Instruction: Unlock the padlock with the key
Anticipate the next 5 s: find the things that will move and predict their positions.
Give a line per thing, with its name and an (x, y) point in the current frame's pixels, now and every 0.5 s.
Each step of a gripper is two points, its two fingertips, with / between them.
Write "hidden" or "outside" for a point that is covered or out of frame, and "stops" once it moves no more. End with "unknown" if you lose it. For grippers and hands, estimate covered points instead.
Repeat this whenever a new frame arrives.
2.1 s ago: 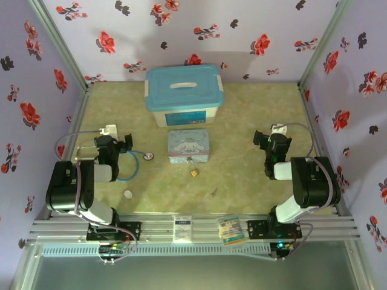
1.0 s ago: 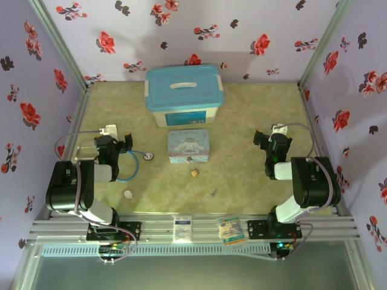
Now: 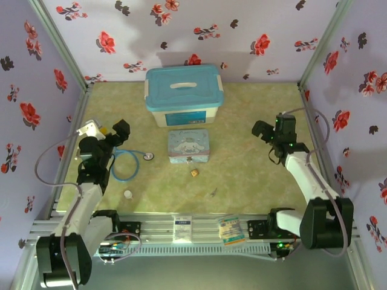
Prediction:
small silver key: (213, 193) (213, 193) hidden hidden hidden hidden hidden (219, 182) (204, 174) hidden hidden
robot's left gripper: (107, 128)/(123, 120) (154, 149)/(171, 146) (164, 163)/(182, 161) (166, 166)/(183, 164) (166, 168)/(183, 165) (167, 168)/(184, 165) (171, 170)/(188, 167) (186, 165)/(199, 163) (199, 162)/(207, 160) (200, 161)/(200, 161) (197, 162)/(197, 162)
robot's right gripper: (259, 127)/(277, 137) (228, 169)/(245, 172) (209, 186)/(223, 187) (209, 190)/(218, 190) (212, 192)/(218, 192) (216, 194)/(219, 194) (221, 193)/(222, 193) (223, 183)/(223, 183) (205, 172)/(206, 172) (202, 170)/(202, 170) (199, 169)/(199, 169)

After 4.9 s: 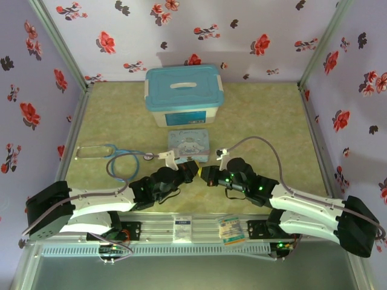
small silver key: hidden (195, 167) (194, 158) (196, 157) (198, 157) (199, 157) (201, 157) (200, 158) (200, 159) (203, 159) (203, 159)
robot's left gripper: (197, 162)/(198, 162) (195, 158)/(195, 158) (193, 153)/(193, 153) (197, 152)/(197, 152) (198, 150)/(198, 150) (201, 151)/(201, 151) (201, 150)/(202, 150) (202, 151)/(202, 151) (193, 152)/(196, 150) (198, 157)/(200, 156) (202, 156)/(202, 156)
robot's right gripper: (200, 170)/(200, 170) (198, 165)/(211, 165) (197, 157)/(199, 157) (198, 157)/(198, 157) (199, 159)/(199, 159) (200, 158)/(200, 158) (203, 156)/(203, 156) (202, 156)/(202, 156) (204, 158)/(204, 158) stops

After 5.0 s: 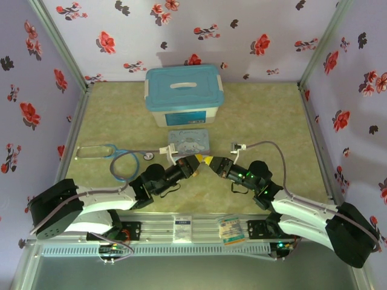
small silver key: (203, 159) (203, 159) (203, 158) (203, 159) (205, 159) (211, 161) (224, 164) (225, 167) stops
robot's left gripper: (202, 156)/(202, 156) (202, 155)/(202, 155) (203, 155)/(203, 155) (203, 156)/(203, 156) (204, 157)/(204, 156) (188, 160)/(198, 154) (181, 174)/(197, 170) (187, 170)/(199, 166) (193, 174)/(203, 172) (194, 174)/(204, 173) (197, 168)/(205, 166)
robot's right gripper: (206, 159)/(206, 159) (205, 160)/(207, 160) (205, 157)/(206, 158) (205, 157)/(205, 158) (207, 158)/(207, 158) (214, 160)/(214, 160) (227, 165)/(227, 165) (228, 167)/(228, 167) stops

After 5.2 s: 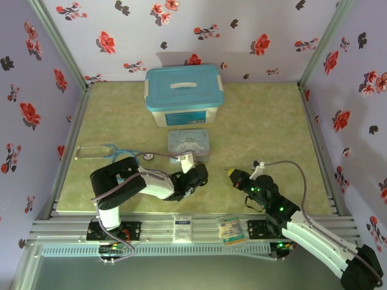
small silver key: (227, 170) (220, 172) (214, 173) (210, 172) (207, 170) (207, 168) (206, 166) (205, 166) (205, 166) (203, 166) (200, 168)
robot's left gripper: (198, 167)/(202, 166) (200, 168)/(200, 168) (198, 173)/(199, 173) (201, 172)/(201, 171) (200, 170)/(201, 170) (200, 170)/(200, 170) (200, 170)/(200, 169) (200, 169)/(200, 168) (200, 167)/(201, 167) stops
robot's right gripper: (231, 170)/(231, 170) (225, 177)/(225, 177) (217, 171)/(217, 171) (211, 172)/(211, 172) (211, 170)/(211, 170) (209, 166)/(209, 166) (209, 166)/(209, 167) (207, 166)/(207, 166) (207, 165)/(207, 166) (205, 166)/(205, 166) (201, 168)/(201, 168)

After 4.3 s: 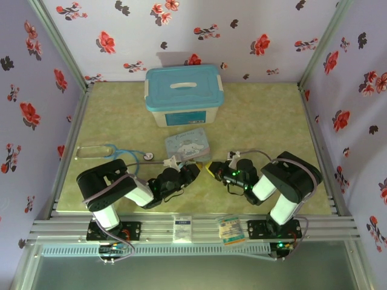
small silver key: (204, 166) (201, 167) (198, 169) (195, 170) (195, 168) (194, 166) (196, 166) (197, 167) stops
small brass padlock: (198, 165) hidden hidden hidden (190, 164) (190, 162) (192, 163) (194, 163) stops
robot's left gripper: (200, 168)/(201, 167) (198, 169)/(201, 166) (194, 168)/(199, 164) (191, 167)/(192, 165) (191, 165)/(192, 164) (192, 163)/(193, 161) (194, 161)/(195, 160) (196, 164)/(197, 163) stops
robot's right gripper: (206, 166)/(206, 166) (204, 166)/(204, 166) (200, 168)/(200, 168) (196, 171)/(197, 171) (196, 169)/(196, 170) (196, 167)/(196, 167) (195, 164)/(195, 164) (198, 167)/(199, 168) (201, 170)/(201, 171) stops

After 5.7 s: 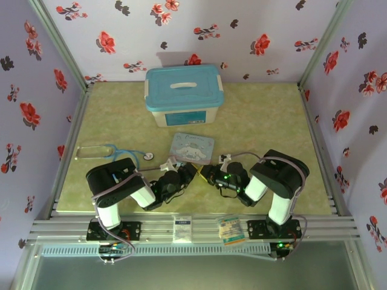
robot's right gripper: (198, 170)/(199, 171) (199, 170)/(199, 170) (198, 173)/(198, 173) (197, 174)/(198, 175) (198, 174)/(198, 174) (200, 174)/(201, 174) (198, 173)/(199, 173) (199, 175)/(201, 179) (209, 174)/(216, 172) (201, 184)/(207, 178) (200, 180)/(205, 176)

